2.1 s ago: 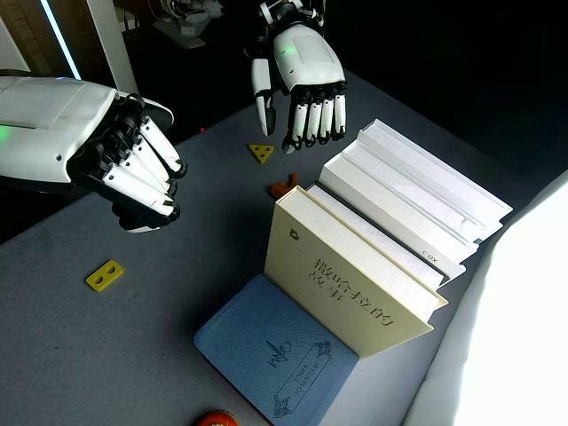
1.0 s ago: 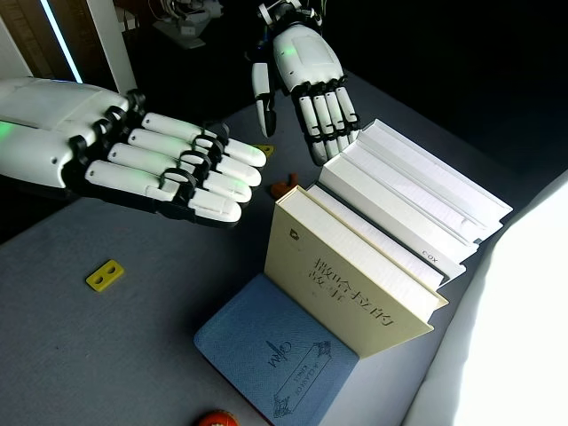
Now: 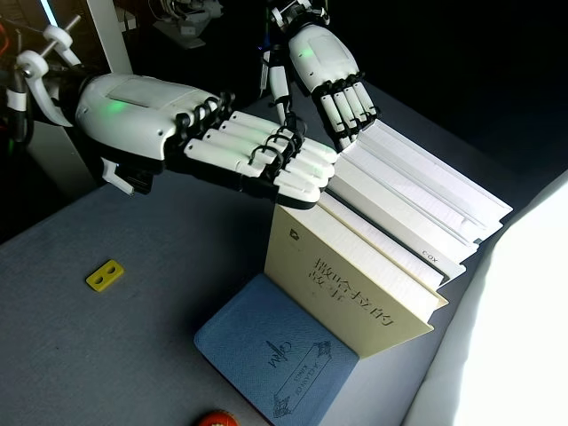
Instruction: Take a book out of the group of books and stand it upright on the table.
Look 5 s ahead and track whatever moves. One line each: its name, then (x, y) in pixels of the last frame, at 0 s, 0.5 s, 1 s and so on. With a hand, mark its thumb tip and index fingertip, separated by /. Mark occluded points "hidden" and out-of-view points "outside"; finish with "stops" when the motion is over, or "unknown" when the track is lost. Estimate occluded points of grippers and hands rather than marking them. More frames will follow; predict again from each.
left white robot hand: (255, 160)/(336, 157) (268, 162)/(348, 159) (281, 163)/(360, 162) (284, 167)/(361, 167) (280, 172)/(356, 175) (280, 171)/(358, 167) (280, 169)/(335, 184) (277, 169)/(323, 194) (269, 169)/(316, 194) (262, 169)/(309, 194) (241, 164)/(293, 185)
right white robot hand: (288, 135)/(347, 154) (291, 136)/(349, 153) (293, 137)/(351, 152) (294, 138)/(352, 152) (294, 139)/(352, 152) (295, 139)/(353, 152) (296, 140)/(354, 151) (300, 137)/(364, 145) (302, 136)/(368, 141) (304, 135)/(372, 137) (307, 134)/(375, 135)

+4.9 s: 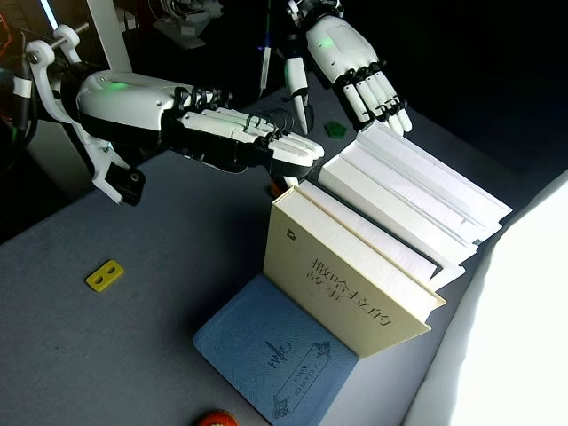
black hardcover book: (351, 256) (351, 255) (351, 255) (351, 255) (351, 255) (339, 252) (324, 247) (306, 233) (294, 228) (286, 232) (279, 237)
left white robot hand: (240, 165)/(294, 185) (243, 150)/(291, 176) (259, 143)/(309, 170) (267, 160)/(316, 189) (265, 173)/(319, 199) (247, 171)/(300, 193) (228, 167)/(278, 186) (209, 157)/(258, 171) (194, 152)/(238, 168) (183, 153)/(216, 176) (172, 154)/(195, 184)

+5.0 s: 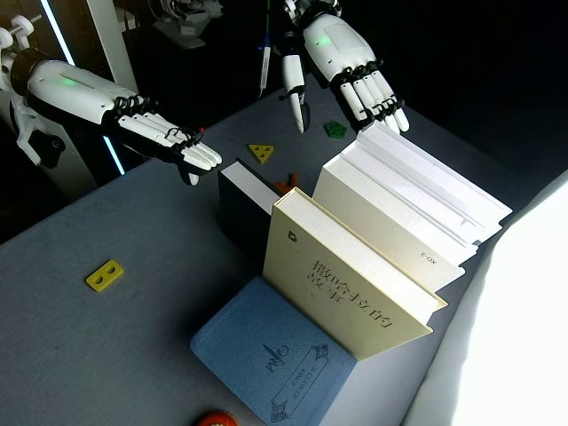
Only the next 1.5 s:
left white robot hand: (171, 154)/(193, 185) (189, 139)/(237, 144) (205, 134)/(268, 121) (213, 140)/(273, 123)
right white robot hand: (303, 132)/(370, 135) (299, 133)/(365, 139) (295, 133)/(360, 141) (293, 133)/(359, 141)

